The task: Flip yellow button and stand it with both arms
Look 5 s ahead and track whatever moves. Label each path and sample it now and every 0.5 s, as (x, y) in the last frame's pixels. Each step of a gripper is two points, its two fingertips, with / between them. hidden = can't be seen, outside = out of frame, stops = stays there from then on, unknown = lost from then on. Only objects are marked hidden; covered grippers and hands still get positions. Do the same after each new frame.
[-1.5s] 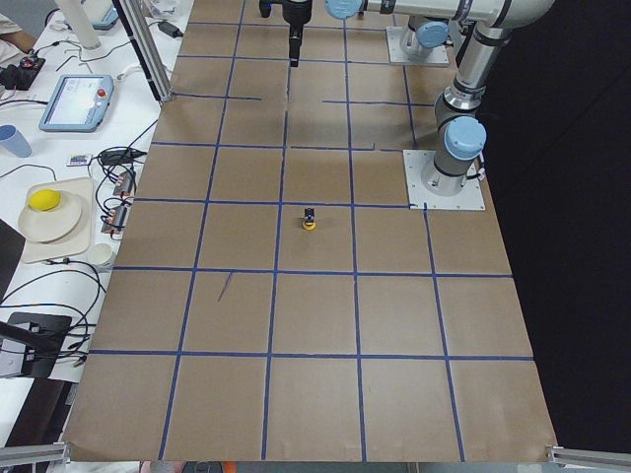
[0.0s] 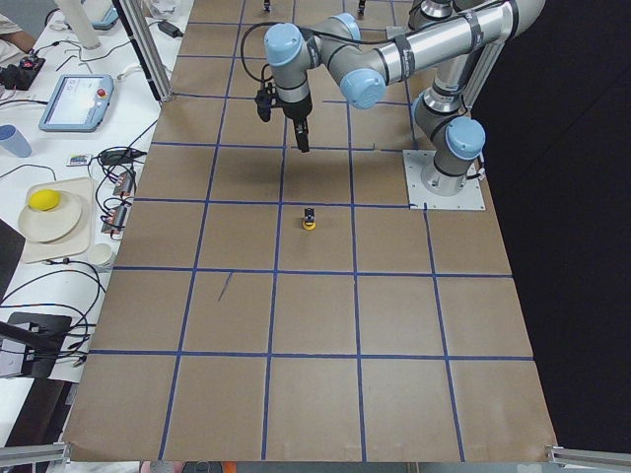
yellow push button with black body: (309, 219) (309, 219) (309, 219) (309, 219) (309, 219) (309, 219) (306, 214) (300, 201) (294, 189) hidden hidden
robot's left gripper: (307, 151)/(304, 127) (310, 189)/(306, 166) (316, 215)/(314, 191) (311, 220)/(312, 197) (309, 224)/(310, 202) (309, 222)/(310, 208) (309, 221)/(310, 209) (306, 219)/(307, 208) (294, 197)/(297, 186) (290, 138)/(294, 126) (297, 119)/(300, 108)

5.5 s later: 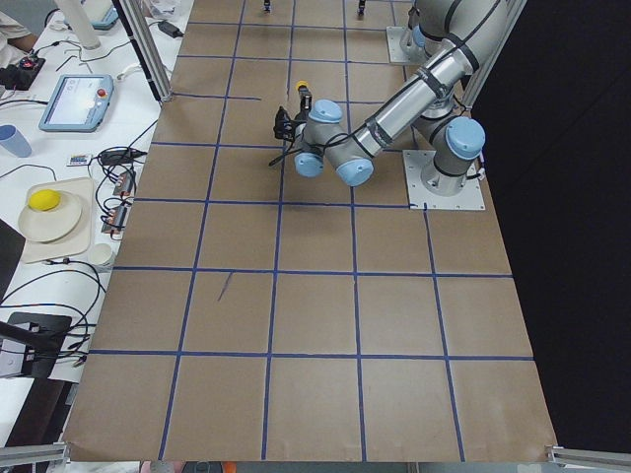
yellow push button with black body: (303, 90) (301, 71) (300, 51) (298, 29) (298, 18) (299, 15) (299, 13) (299, 12) (299, 12) hidden hidden
robot's left gripper: (303, 104)/(304, 94) (303, 85)/(304, 75) (301, 68)/(302, 59) (298, 43)/(299, 33) (299, 34)/(300, 23) (301, 30)/(301, 20) (301, 29)/(302, 19) (301, 28)/(302, 18) (301, 28)/(302, 18) (302, 25)/(303, 3) (317, 14)/outside
robot's right gripper: outside (296, 1)/(319, 0) (298, 8)/(321, 8) (292, 15)/(316, 15) (289, 18)/(312, 18) (285, 17)/(309, 18) (285, 17)/(308, 18) (289, 19)/(304, 20) (291, 19)/(302, 20) (290, 18)/(301, 19) (283, 6)/(293, 8)

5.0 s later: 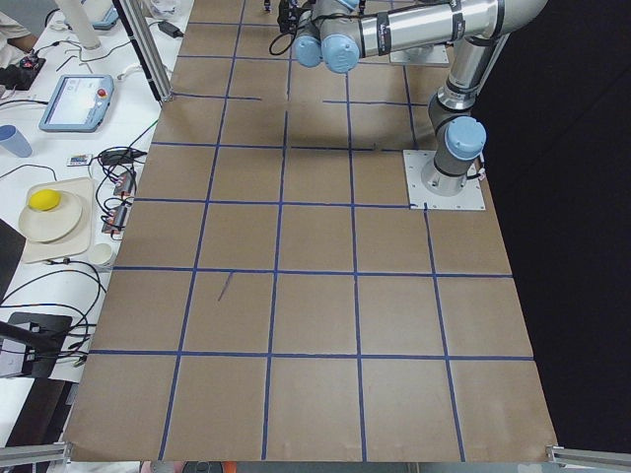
robot's left gripper: (318, 16)/outside (327, 53)/(326, 21) (312, 73)/(310, 48) (299, 69)/(299, 48) (302, 66)/(301, 45) stops
robot's right gripper: (283, 6)/(293, 7) (294, 5)/(299, 4) outside outside outside outside outside outside (303, 0)/outside (303, 1)/outside outside

